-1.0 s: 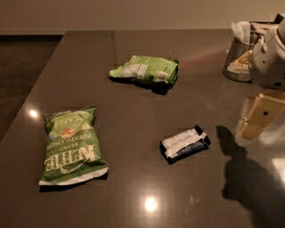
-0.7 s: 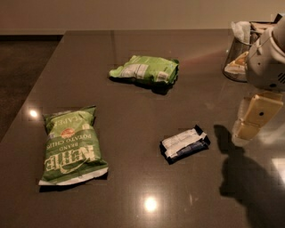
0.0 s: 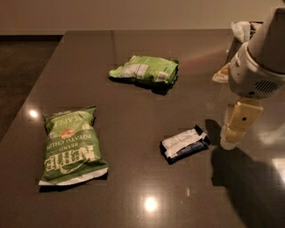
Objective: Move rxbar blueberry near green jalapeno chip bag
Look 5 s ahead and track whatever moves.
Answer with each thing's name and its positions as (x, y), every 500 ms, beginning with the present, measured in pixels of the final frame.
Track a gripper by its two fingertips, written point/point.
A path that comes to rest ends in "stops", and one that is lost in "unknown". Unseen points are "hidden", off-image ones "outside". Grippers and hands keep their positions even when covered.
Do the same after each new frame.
blue and white snack bar: (185, 144) (185, 144) (185, 144) (185, 144) (185, 144) (185, 147) (184, 142) (178, 129) (162, 110) (156, 92) (156, 85)
robot gripper: (227, 147)/(213, 79) (216, 157)/(201, 90) (206, 165)/(191, 99) (198, 170)/(183, 106) (191, 170)/(179, 118) (186, 165)/(177, 133) (184, 154)/(177, 131) (177, 138)/(172, 119) (161, 120)/(158, 102) (153, 100)/(152, 84) (152, 93)/(152, 78)

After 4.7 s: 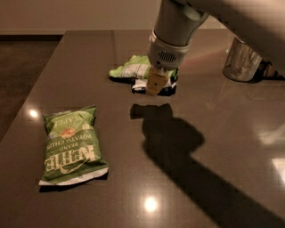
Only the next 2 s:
blue and white snack bar: (154, 86) (156, 84) (152, 90) (145, 100) (138, 109)
robot gripper: (151, 95)/(151, 79) (153, 93)/(153, 78) (149, 98)/(149, 83) (142, 108)/(142, 93) (134, 118)/(135, 102)

